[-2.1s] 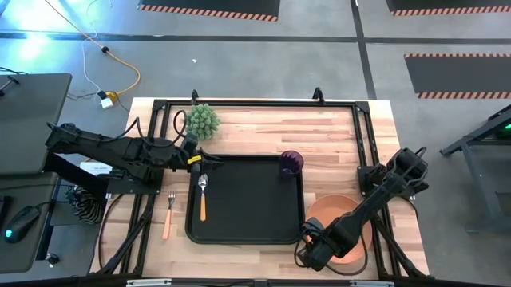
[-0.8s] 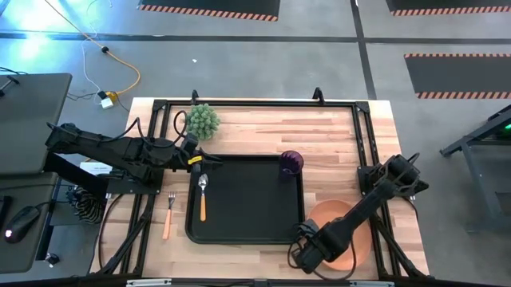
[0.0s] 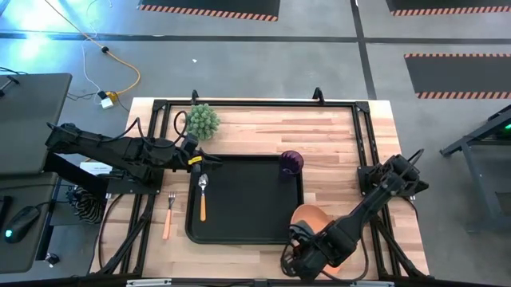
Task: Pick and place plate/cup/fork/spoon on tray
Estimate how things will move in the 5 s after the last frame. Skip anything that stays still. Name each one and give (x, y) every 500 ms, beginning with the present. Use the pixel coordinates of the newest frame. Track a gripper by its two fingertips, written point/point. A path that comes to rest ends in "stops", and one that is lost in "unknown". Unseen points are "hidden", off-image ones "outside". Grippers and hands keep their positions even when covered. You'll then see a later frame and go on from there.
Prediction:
orange plate: (321, 238) (297, 230) (262, 217) (247, 204) (231, 191) (235, 190) (243, 196) (247, 199) stops
robot's left gripper: (221, 161)/(222, 164) (221, 162)/(222, 164) (213, 158)/(214, 160) (206, 148)/(206, 150) (203, 136)/(204, 138) (203, 139)/(204, 140) (203, 140)/(204, 142) (203, 142)/(204, 144) (203, 143)/(204, 145) (204, 144)/(204, 146) (204, 149)/(205, 151)
robot's right gripper: (296, 256)/(296, 256) (283, 251)/(283, 251) (258, 241)/(258, 241) (245, 224)/(245, 224) (250, 212)/(250, 212) (257, 216)/(257, 216) (264, 221)/(264, 221) (265, 225)/(265, 225) (265, 225)/(265, 225) (266, 227)/(264, 224) (250, 214)/(249, 210)

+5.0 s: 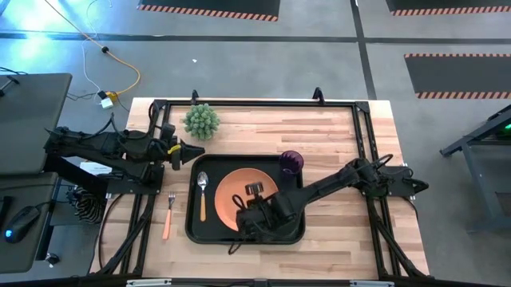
robot's left gripper: (204, 149)/(205, 151) (204, 166)/(204, 168) (203, 187)/(205, 189) (202, 194)/(204, 197) (201, 198)/(204, 200) (202, 199)/(205, 202) (203, 200)/(206, 202) (205, 198)/(208, 200) (207, 201)/(210, 204) stops
robot's right gripper: (250, 214)/(249, 210) (246, 197)/(247, 192) (255, 181)/(257, 177) (261, 171)/(263, 166) stops

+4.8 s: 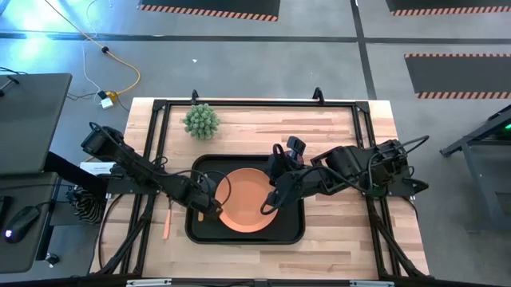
robot's left gripper: (207, 204)/(210, 206) (200, 197)/(203, 200) (198, 183)/(201, 185) (191, 178)/(195, 181) (178, 182)/(184, 183) (164, 192)/(170, 193) (158, 199)/(164, 200) (164, 209)/(169, 210) (167, 210)/(173, 211) stops
robot's right gripper: (263, 170)/(265, 166) (265, 170)/(267, 166) (269, 171)/(271, 166) (270, 172)/(271, 168) (275, 169)/(276, 165) (274, 163)/(276, 159) (269, 157)/(271, 152) stops

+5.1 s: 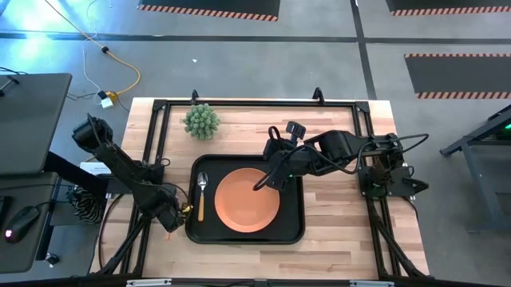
fork with pink handle: (171, 215) (174, 215) (185, 207) (199, 197) (205, 196) (209, 198) stops
robot's left gripper: (171, 212)/(172, 212) (174, 213)/(175, 213) (186, 202)/(188, 202) (198, 194)/(199, 194) (204, 193)/(206, 193) (208, 196)/(209, 196) stops

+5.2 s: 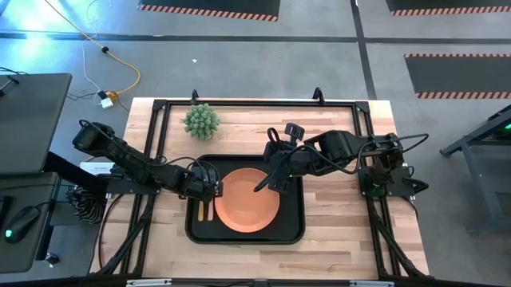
robot's left gripper: (210, 194)/(212, 194) (209, 195)/(213, 195) (209, 195)/(214, 195) (209, 193)/(213, 193) (207, 188)/(210, 189) (208, 184)/(205, 189) (195, 188)/(192, 192) (193, 191)/(190, 194) (199, 183)/(197, 186) (200, 185)/(199, 189) (202, 173)/(202, 177)
robot's right gripper: (268, 158)/(269, 154) (268, 158)/(269, 154) (268, 158)/(269, 154) (268, 161)/(269, 157) (266, 164)/(268, 160) (254, 177)/(256, 173) (248, 184)/(250, 179) (248, 184)/(250, 180) (281, 151)/(282, 146) (310, 143)/(311, 138) (315, 163)/(315, 160)

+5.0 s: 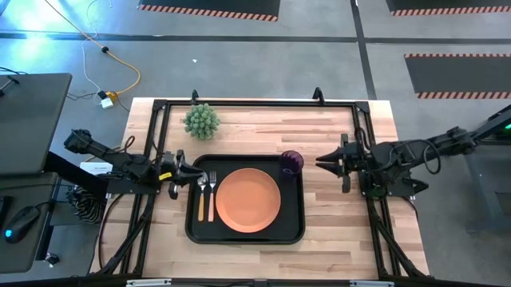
robot's right gripper: (315, 163)/(315, 160) (324, 167)/(323, 163) (326, 177)/(325, 173) (325, 186)/(324, 183) stops

